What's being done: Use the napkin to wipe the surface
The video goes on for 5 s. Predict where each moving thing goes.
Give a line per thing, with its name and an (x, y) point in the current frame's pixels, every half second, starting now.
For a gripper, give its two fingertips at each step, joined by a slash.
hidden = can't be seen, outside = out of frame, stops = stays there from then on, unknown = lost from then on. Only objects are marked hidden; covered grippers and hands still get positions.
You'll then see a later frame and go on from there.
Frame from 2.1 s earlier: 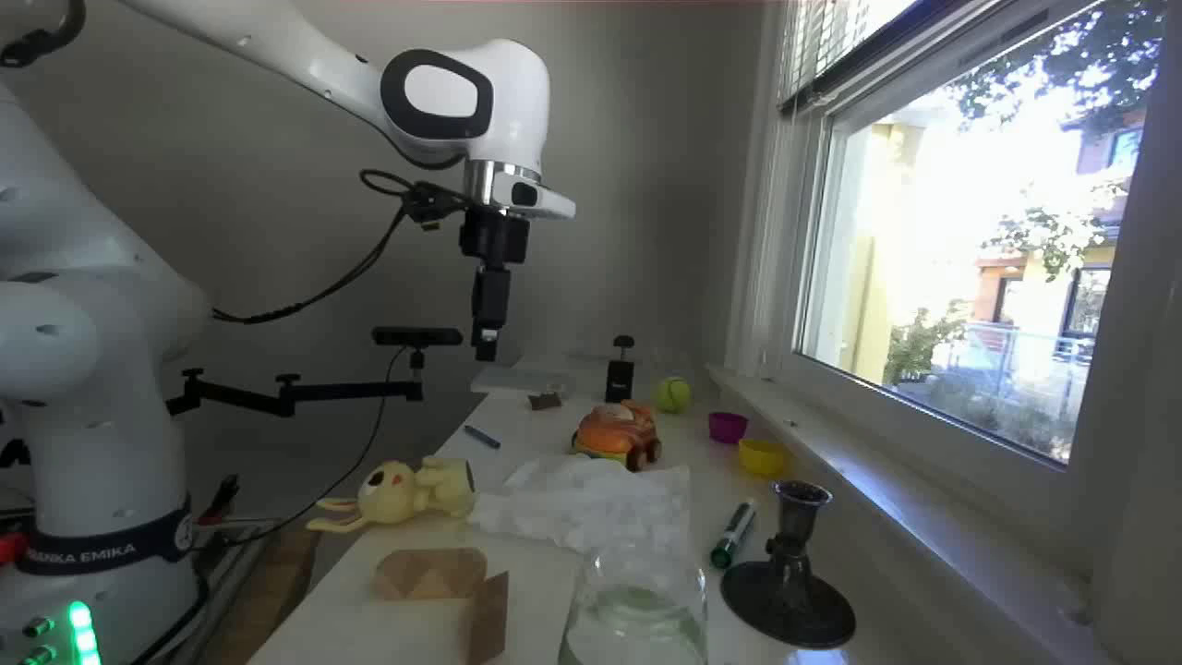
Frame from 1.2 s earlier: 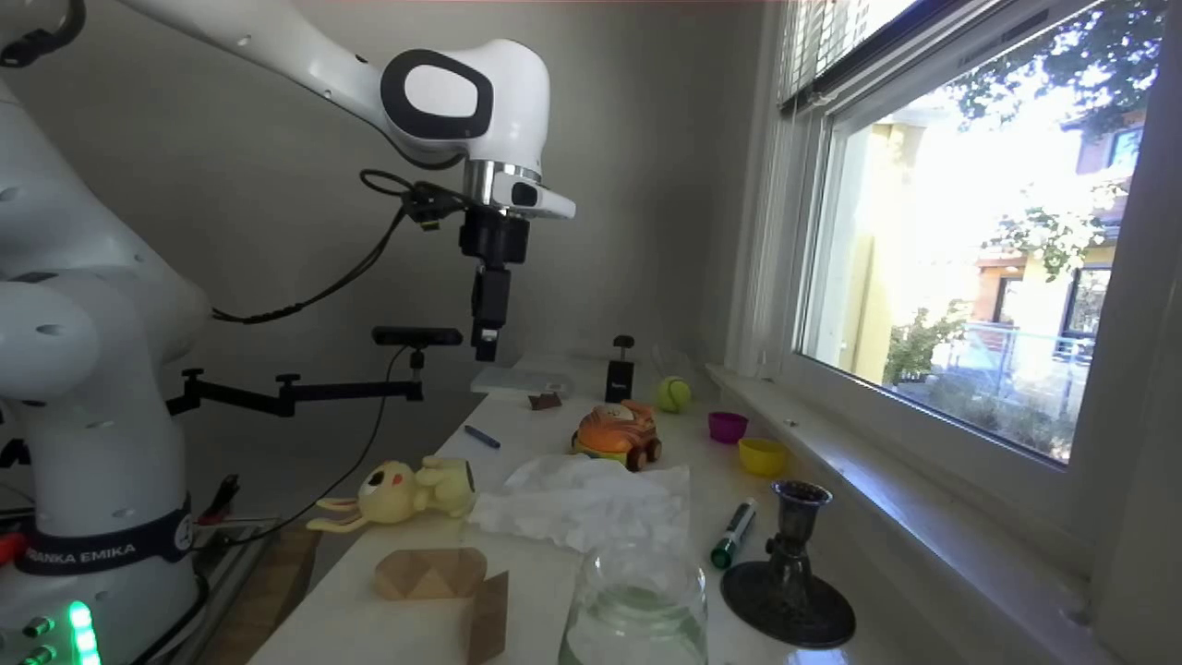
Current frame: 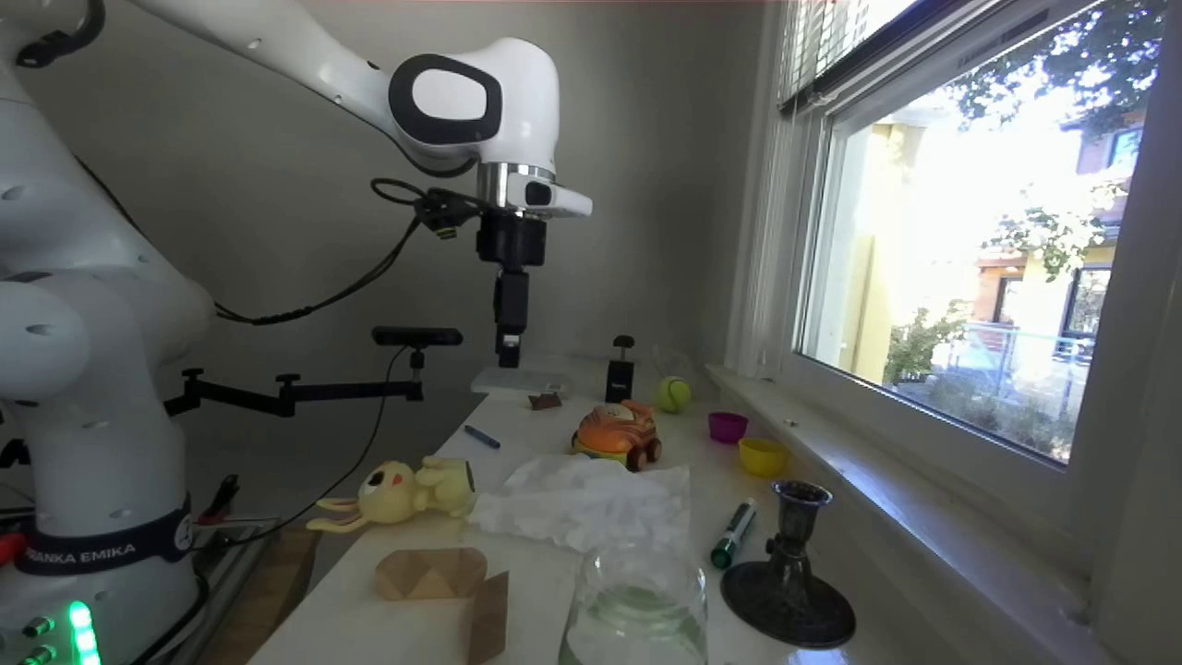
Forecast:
white paper napkin: (585, 502) (585, 502) (585, 502) (586, 503) (590, 504) (600, 500) (628, 468) (656, 353) (628, 330) (590, 373) (575, 405)
gripper: (508, 367)/(504, 355) (544, 413)/(556, 402) (551, 461)/(571, 441) (571, 495)/(592, 464) (574, 519)/(589, 487) (589, 507)/(593, 494) (619, 453)/(619, 452) (650, 322)/(650, 322) (617, 309)/(617, 308) (572, 364)/(572, 363) (567, 404)/(567, 403)

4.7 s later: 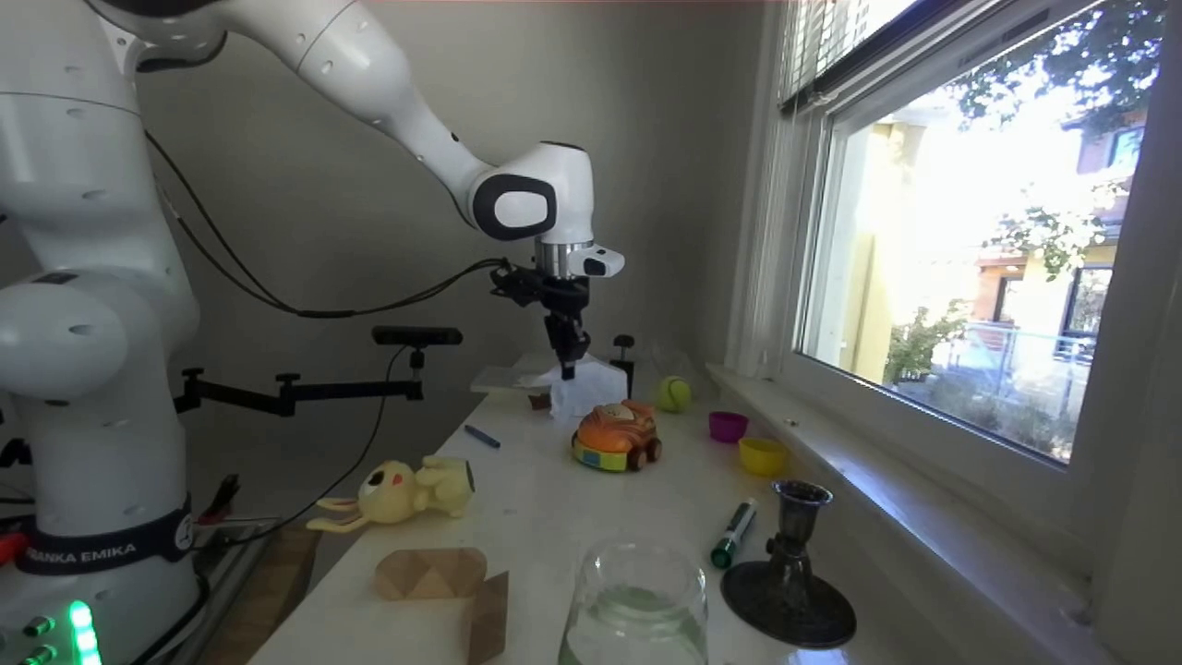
white paper napkin: (582, 390) (571, 412) (598, 415) (604, 415) (580, 419) (596, 419) (592, 417) (593, 418) (603, 416) (587, 416) (621, 402)
gripper: (568, 378)/(568, 378) (568, 412)/(567, 411) (585, 417)/(585, 416) (612, 420)/(612, 420) (569, 421)/(568, 421) (603, 425)/(603, 425) (579, 412)/(579, 412) (590, 424)/(589, 424) (611, 422)/(610, 422) (574, 420)/(574, 419) (612, 394)/(612, 394)

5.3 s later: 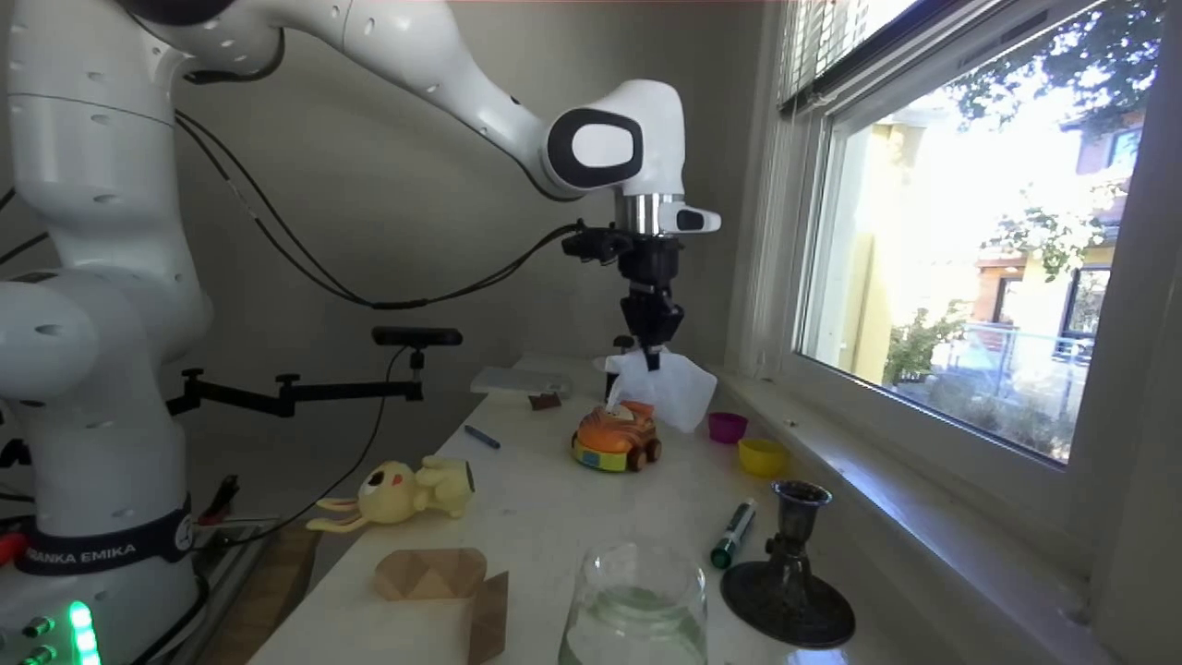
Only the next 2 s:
white paper napkin: (661, 388) (667, 438) (654, 469) (631, 492) (615, 508)
gripper: (653, 371)/(652, 370) (669, 408)/(668, 408) (630, 462)/(630, 462) (626, 513)/(626, 512) (600, 478)/(601, 462)

